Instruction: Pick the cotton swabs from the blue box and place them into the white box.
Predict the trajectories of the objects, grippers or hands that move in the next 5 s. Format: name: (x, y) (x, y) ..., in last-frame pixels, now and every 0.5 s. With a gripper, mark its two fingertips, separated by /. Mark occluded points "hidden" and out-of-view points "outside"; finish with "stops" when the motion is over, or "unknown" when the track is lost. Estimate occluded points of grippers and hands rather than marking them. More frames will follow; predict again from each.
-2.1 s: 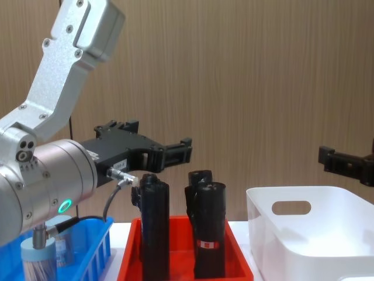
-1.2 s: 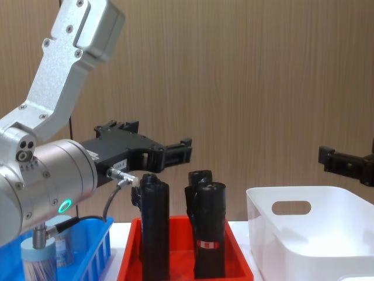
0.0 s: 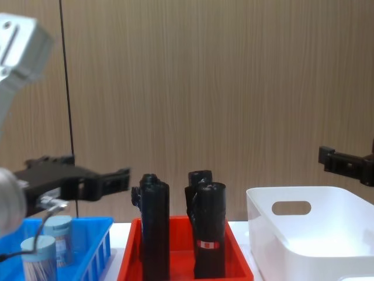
left gripper: (124, 179)/(70, 165) (79, 209)/(21, 201) (40, 231)/(2, 224) (20, 236)/(0, 229) (33, 235)/(0, 229) (40, 235)/(6, 230) (43, 237)/(14, 232) (46, 239)/(21, 233) (54, 246)/(31, 239) (69, 248)/(46, 242) (73, 250)/(52, 243)

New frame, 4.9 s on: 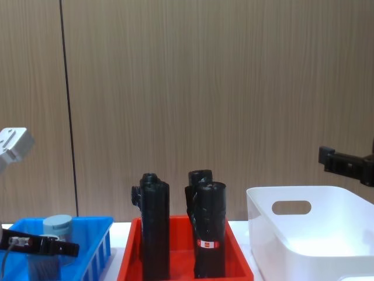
cotton swab jar with blue lid: (44, 262) (49, 262) (49, 251) (56, 233) (68, 211) (80, 189) (105, 177) (137, 172) (167, 164) (185, 161) (200, 159)
left gripper: (74, 250)/(52, 243) (70, 252)/(53, 245) (70, 240)/(53, 234) (77, 222)/(61, 216) (90, 200)/(74, 196) (103, 179)/(86, 175) (127, 166)/(109, 163) (156, 159)/(140, 157) (183, 151)/(167, 149) (199, 148)/(185, 145) (214, 146)/(200, 142)

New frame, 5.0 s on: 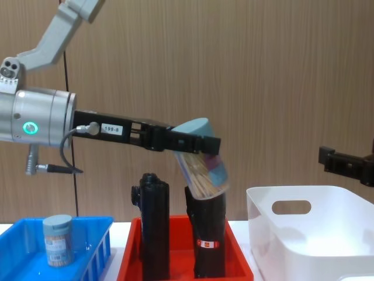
cotton swab jar with blue lid: (200, 159) (210, 159) (212, 159) stops
left gripper: (214, 146)/(200, 142) (224, 146)/(210, 142) (226, 147)/(212, 143) stops
right gripper: (323, 156)/(373, 146) (323, 156)/(373, 146) (321, 155)/(373, 144) (308, 160)/(356, 147) (293, 167)/(334, 150) (273, 167)/(309, 152) (255, 164)/(289, 152) (243, 174)/(277, 162) (232, 180)/(266, 168) (222, 180)/(256, 168) (210, 179)/(246, 168)

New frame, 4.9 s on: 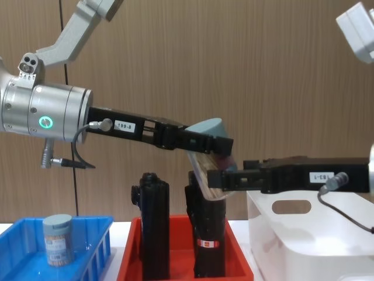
cotton swab jar with blue lid: (213, 159) (213, 159) (213, 159) (212, 158) (211, 157) (210, 155) (211, 152) (223, 153) (243, 157) (265, 157) (299, 156)
right gripper: (213, 179)/(248, 168) (202, 176)/(237, 166) (194, 182)/(230, 170) (194, 180)/(223, 170) (194, 178)/(217, 170) (194, 176)/(211, 169) (196, 174)/(213, 167) (208, 175)/(225, 168) (227, 178)/(245, 171) (250, 177)/(268, 171) (285, 174)/(303, 168)

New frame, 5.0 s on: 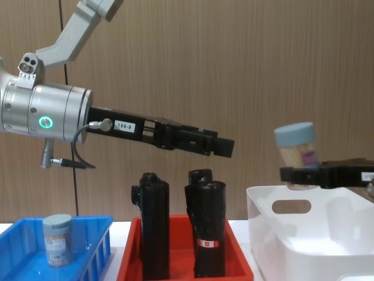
cotton swab jar with blue lid: (299, 156) (333, 181) (341, 250) (343, 263) stops
left gripper: (228, 148)/(212, 138) (228, 148)/(212, 138) (228, 148)/(212, 138) (229, 151)/(212, 140) (230, 156)/(211, 143) (232, 163)/(208, 148) (231, 169)/(201, 151) (227, 173)/(192, 153) (220, 171)/(180, 150) (210, 164)/(164, 143) (197, 156)/(146, 136)
right gripper: (285, 174)/(303, 168) (322, 201)/(341, 192) (338, 221)/(367, 203) (334, 220)/(369, 200) (327, 214)/(364, 193) (318, 198)/(360, 180) (320, 171)/(368, 158) (323, 156)/(373, 146) stops

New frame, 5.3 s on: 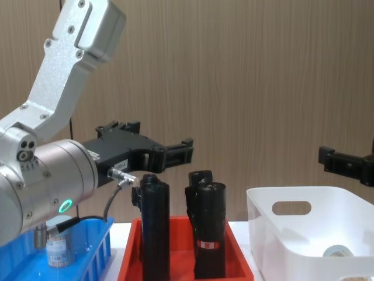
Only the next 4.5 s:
left gripper: (188, 150)/(136, 131) (187, 150)/(134, 131) (178, 152)/(124, 135) (169, 154)/(115, 140) (151, 174)/(98, 161) (131, 199)/(80, 187) (133, 215)/(86, 203) (151, 225)/(109, 210) (160, 230)/(119, 215) (157, 230)/(117, 216)

